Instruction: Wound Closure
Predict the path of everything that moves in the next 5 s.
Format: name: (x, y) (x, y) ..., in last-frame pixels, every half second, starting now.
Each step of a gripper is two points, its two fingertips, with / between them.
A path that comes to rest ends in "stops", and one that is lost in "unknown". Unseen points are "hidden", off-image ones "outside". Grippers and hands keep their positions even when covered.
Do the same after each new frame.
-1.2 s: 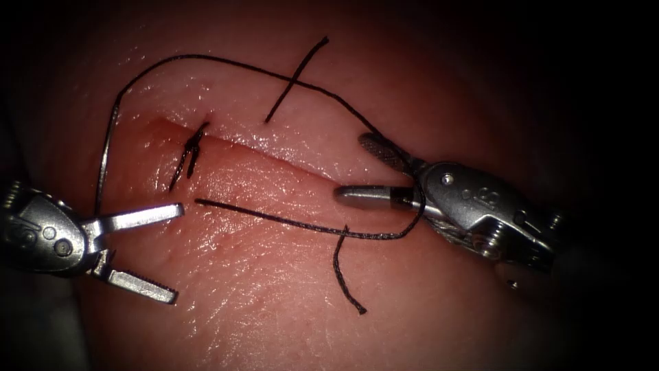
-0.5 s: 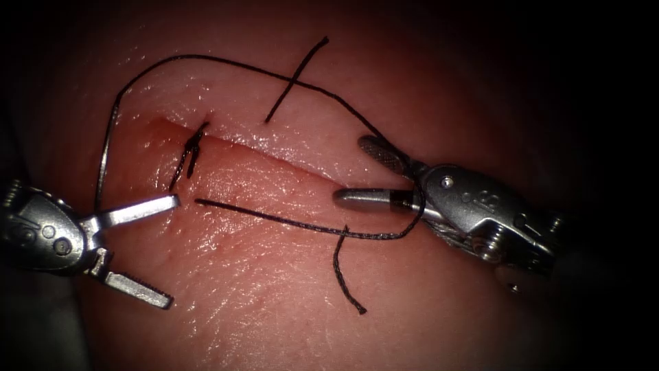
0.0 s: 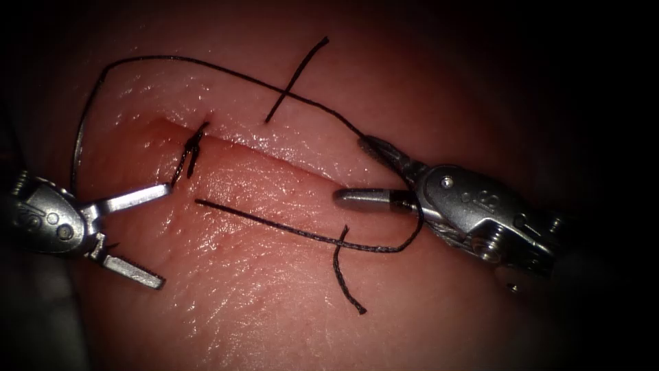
black suture thread with curved needle: (251, 151) (247, 149) (243, 143) (236, 148) (229, 157) (221, 166) stops
left gripper: (170, 189)/(162, 283) (173, 142)/(167, 232) (159, 111)/(152, 216) (168, 82)/(162, 193) (184, 51)/(181, 166) (200, 21)/(200, 139) (203, 46)/(207, 156) (165, 124)/(160, 236) (183, 111)/(169, 231) (215, 73)/(194, 202) (305, 71)/(284, 187)
right gripper: (359, 140)/(333, 197) (359, 141)/(332, 198) (360, 146)/(334, 204) (357, 151)/(332, 209) (354, 156)/(329, 213) (350, 161)/(325, 217) (351, 163)/(325, 220) (352, 156)/(327, 213) (359, 150)/(335, 207) (368, 143)/(344, 201) (391, 150)/(369, 208)

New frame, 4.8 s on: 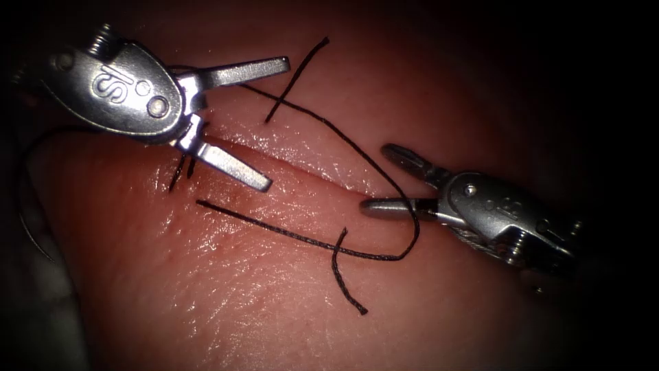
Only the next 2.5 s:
left gripper: (288, 64)/(269, 185) (331, 82)/(308, 190) (371, 103)/(342, 197) (371, 123)/(351, 187) (371, 142)/(360, 178) (372, 158)/(367, 170)
right gripper: (383, 148)/(360, 206) (403, 153)/(381, 211) (404, 162)/(383, 222) (404, 166)/(384, 226) (404, 171)/(385, 231) (404, 174)/(385, 235)

